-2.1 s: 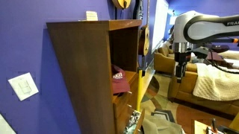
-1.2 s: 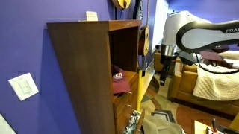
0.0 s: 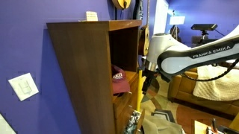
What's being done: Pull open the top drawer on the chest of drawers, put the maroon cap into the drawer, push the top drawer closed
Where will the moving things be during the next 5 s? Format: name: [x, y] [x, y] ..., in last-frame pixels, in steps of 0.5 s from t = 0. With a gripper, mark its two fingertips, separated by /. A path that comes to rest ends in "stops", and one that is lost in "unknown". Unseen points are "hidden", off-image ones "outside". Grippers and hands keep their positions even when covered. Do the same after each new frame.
wooden drawer: [125, 98] [125, 98] [125, 98] [125, 98] [125, 98] [125, 98] [125, 98] [127, 99] [131, 101] [133, 102] [136, 103]
gripper: [148, 85]/[145, 93] [145, 86]/[140, 94] [141, 86]/[136, 94] [138, 87]/[133, 94] [134, 88]/[129, 94] [132, 92]/[130, 95] [131, 93]/[130, 95] [136, 94]/[135, 96] [145, 97]/[144, 99] [150, 98]/[149, 100] [157, 100]/[156, 104]

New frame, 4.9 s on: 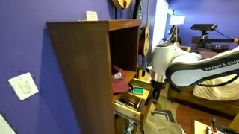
maroon cap: [118, 80] [118, 80] [118, 80] [118, 80] [118, 80] [118, 80] [118, 81] [118, 81] [125, 80] [138, 81] [144, 85]
gripper: [155, 100]/[155, 103] [162, 93]/[161, 102] [163, 74]/[161, 84] [149, 66]/[143, 74] [135, 68]/[127, 74] [128, 69]/[118, 72] [124, 73]/[115, 76] [120, 75]/[117, 77] [129, 76]/[129, 77] [143, 80]/[143, 80] [148, 85]/[148, 85]

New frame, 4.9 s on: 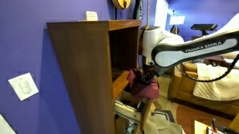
wooden drawer: [136, 103] [137, 104] [138, 104] [140, 106] [141, 106] [138, 104] [137, 104] [138, 104] [140, 105] stops
maroon cap: [143, 85] [145, 86] [148, 87] [152, 90] [153, 91] [148, 88] [147, 89] [149, 92] [153, 93] [155, 90] [150, 86]
gripper: [148, 84]/[148, 84] [150, 87]/[150, 87] [153, 88]/[153, 88] [158, 90]/[158, 90] [158, 89]/[158, 89] [152, 86]/[152, 86] [151, 88]/[151, 88] [153, 89]/[153, 89] [156, 90]/[156, 90] [159, 81]/[158, 81] [152, 77]/[152, 77]

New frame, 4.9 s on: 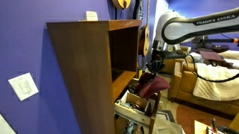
maroon cap: [151, 86] [145, 85] [141, 86] [136, 89] [134, 89] [135, 88] stops
gripper: [154, 77]/[153, 77] [147, 79]/[146, 79] [146, 87]/[146, 87] [138, 87]/[137, 88] [137, 90]/[137, 91] [138, 88]/[138, 88] [140, 86]/[140, 86] [139, 86]/[138, 88] [143, 73]/[139, 79] [147, 71]/[141, 78] [156, 75]/[149, 82]

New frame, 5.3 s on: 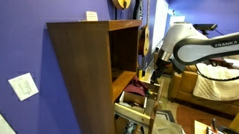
wooden drawer: [140, 105] [140, 105] [140, 105] [138, 104] [137, 104] [137, 103] [137, 103] [136, 103] [135, 103] [134, 102] [132, 101]
gripper: [158, 77]/[153, 83] [162, 83]/[158, 91] [163, 86]/[160, 94] [159, 85]/[156, 94] [154, 83]/[150, 90] [155, 82]/[150, 89] [158, 77]/[153, 84] [163, 84]/[160, 92] [159, 85]/[156, 94] [154, 86]/[150, 94] [152, 85]/[148, 93]

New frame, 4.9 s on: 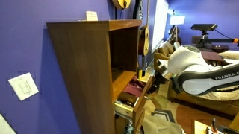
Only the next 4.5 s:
wooden drawer: [132, 101] [131, 100] [129, 99] [127, 98] [126, 98] stops
maroon cap: [132, 88] [131, 88] [128, 88] [126, 89] hidden hidden hidden hidden hidden hidden
gripper: [153, 85]/[148, 93] [152, 83]/[146, 90] [150, 83]/[143, 89] [146, 82]/[138, 87] [144, 80]/[136, 84] [146, 74]/[138, 78] [156, 66]/[149, 71] [166, 62]/[159, 68] [173, 61]/[166, 66] [174, 60]/[167, 66]

